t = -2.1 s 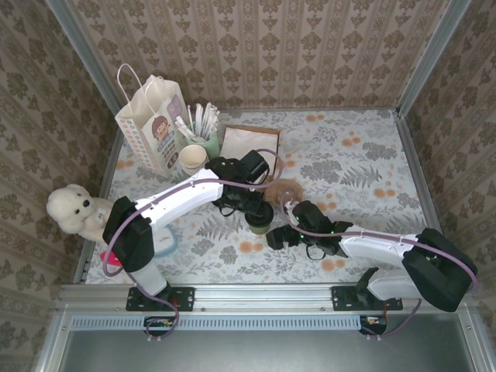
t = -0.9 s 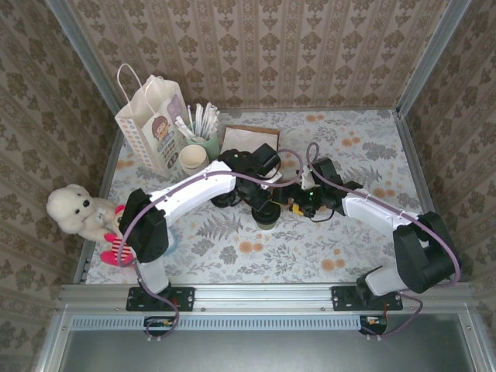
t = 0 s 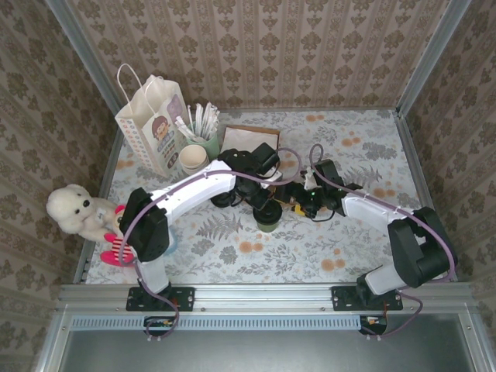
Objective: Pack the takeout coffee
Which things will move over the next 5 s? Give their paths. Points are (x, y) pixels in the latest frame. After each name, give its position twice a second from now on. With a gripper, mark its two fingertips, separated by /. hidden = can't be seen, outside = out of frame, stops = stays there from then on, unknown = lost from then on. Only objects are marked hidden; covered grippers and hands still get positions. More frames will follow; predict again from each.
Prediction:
robot's left gripper: (260, 204)/(260, 204) (260, 204)/(260, 204) (260, 204)/(260, 204) (261, 204)/(261, 204) (260, 201)/(264, 202) (252, 191)/(263, 195) (216, 189)/(244, 191) (209, 210)/(236, 208) (213, 215)/(240, 212) (217, 217)/(243, 214) (218, 218)/(244, 214)
robot's right gripper: (274, 199)/(292, 210) (276, 196)/(294, 205) (270, 208)/(286, 214) (269, 209)/(283, 214) (268, 209)/(283, 214) (269, 209)/(285, 213) (270, 208)/(292, 213) (264, 200)/(290, 203) (255, 212)/(283, 210) stops

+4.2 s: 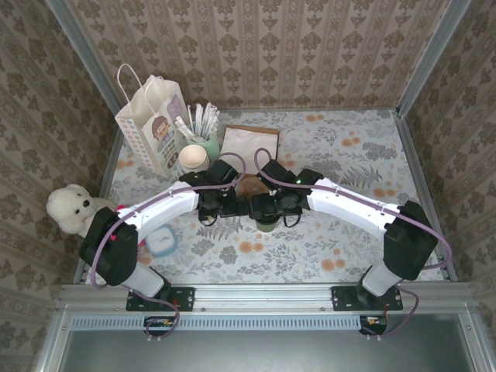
green coffee cup with black lid: (267, 215) (267, 216) (268, 216) (269, 216) (277, 218) (301, 213) (307, 189) (296, 158) (289, 151) stops
robot's left gripper: (215, 216)/(242, 212) (217, 217)/(244, 214) (218, 218)/(244, 214) (217, 218)/(244, 215) (217, 218)/(243, 215) (212, 196)/(239, 195) (165, 191)/(193, 178) (162, 200)/(187, 183) (161, 201)/(184, 183) (159, 202)/(182, 184) (156, 196)/(178, 178)
robot's right gripper: (255, 212)/(283, 210) (255, 213)/(282, 211) (255, 212)/(283, 210) (256, 216)/(283, 214) (259, 218)/(285, 215) (291, 212)/(317, 212) (299, 186)/(325, 188) (285, 156)/(309, 157) (277, 148)/(301, 150) (276, 145)/(300, 147) (276, 140)/(301, 143)

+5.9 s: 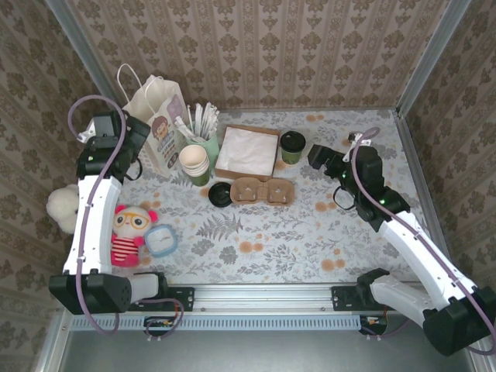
white printed paper bag: (152, 126) (152, 126) (151, 127) (150, 129) (145, 130) (137, 135) (138, 159) (156, 191) (185, 200) (203, 197) (216, 211)
brown cardboard cup carrier: (263, 191) (263, 191) (263, 191) (263, 191) (263, 191) (263, 191) (263, 191) (263, 191) (272, 192) (294, 193) (308, 195)
black plastic lid: (221, 195) (221, 195) (221, 195) (221, 195) (221, 195) (221, 195) (221, 195) (221, 195) (224, 192) (230, 187) hidden
robot's left gripper: (122, 157)/(138, 129) (118, 137)/(129, 112) (132, 129)/(136, 120) (132, 124)/(132, 124) (116, 127)/(116, 127) (96, 125)/(96, 125) (94, 152)/(94, 152) (120, 181)/(120, 181) (158, 200)/(158, 200) (197, 194)/(197, 194) (192, 216)/(192, 216)
robot's right gripper: (315, 148)/(341, 157) (314, 147)/(340, 156) (324, 154)/(351, 163) (325, 155)/(351, 165) (315, 153)/(341, 162) (298, 165)/(325, 168) (265, 177)/(289, 180) (253, 185)/(274, 187) (261, 192)/(274, 192) (295, 193)/(307, 193) (299, 194)/(311, 194)

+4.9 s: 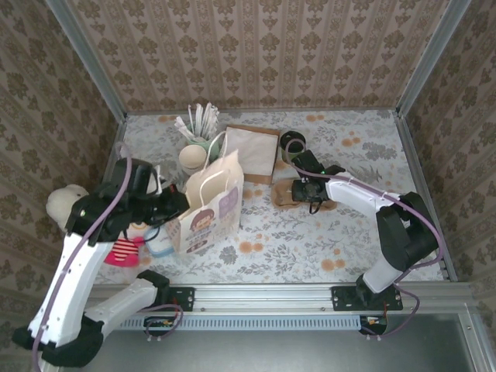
white printed paper bag: (207, 205) (241, 228) (258, 226) (260, 227) (261, 227) (266, 219) (263, 204) (261, 197) stops
brown cardboard cup carrier: (305, 195) (316, 197) (324, 190) (325, 180) (326, 178) (326, 175) (328, 174) (328, 174) (327, 174) (323, 166) (324, 139)
robot's left gripper: (189, 204)/(189, 204) (210, 215)/(210, 215) (209, 194)/(233, 195) (239, 162)/(247, 190) (258, 174)/(254, 194) (259, 182)/(259, 182) (247, 174)/(247, 174) (237, 169)/(237, 169) (235, 169)/(244, 174) (227, 155)/(244, 166) (236, 147)/(250, 157)
robot's right gripper: (298, 194)/(310, 194) (308, 197)/(320, 198) (322, 189)/(334, 191) (320, 180)/(332, 183) (321, 177)/(334, 180) (323, 175)/(335, 177) (325, 175)/(337, 176) (325, 172)/(337, 174) (324, 172)/(335, 173) (323, 163)/(334, 164) (326, 136)/(338, 137)

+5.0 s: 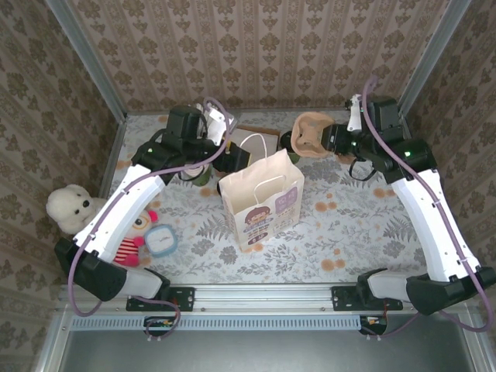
brown cardboard cup carrier: (324, 139) (302, 135) (270, 147) (262, 162) (262, 178) (264, 183) (265, 187) (263, 188) (264, 191) (267, 193) (266, 197)
robot's left gripper: (236, 147)/(250, 156) (244, 149)/(244, 149) (245, 149)/(245, 149) (242, 145)/(242, 145) (242, 143)/(242, 143) (242, 143)/(243, 143) (240, 135)/(240, 135) (244, 139)/(244, 139) (244, 137)/(244, 137) (247, 135)/(247, 135) (237, 141)/(251, 150)
robot's right gripper: (326, 135)/(337, 137) (305, 130)/(315, 131) (271, 144)/(278, 144) (263, 163)/(270, 164) (262, 177)/(271, 177) (264, 182)/(274, 179) (266, 190)/(276, 187) (262, 190)/(271, 187) (262, 194)/(271, 191) (266, 199)/(276, 196) (264, 202)/(273, 199)

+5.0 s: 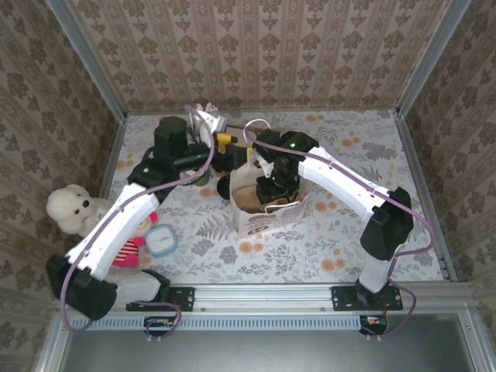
robot's left gripper: (238, 140)/(251, 149) (256, 187)/(260, 219) (275, 202)/(276, 209) (277, 200)/(278, 200) (276, 189)/(279, 204) (215, 134)/(237, 152) (244, 119)/(255, 124) (254, 120)/(254, 120) (251, 120)/(252, 120) (249, 122)/(249, 123) (252, 124)/(252, 124)
robot's right gripper: (264, 202)/(273, 199) (263, 199)/(273, 197) (264, 197)/(274, 194) (266, 197)/(275, 195) (266, 202)/(275, 199) (265, 201)/(274, 198) (264, 201)/(272, 198) (265, 205)/(273, 201) (264, 206)/(273, 203) (257, 208)/(274, 202) (253, 201)/(264, 196)

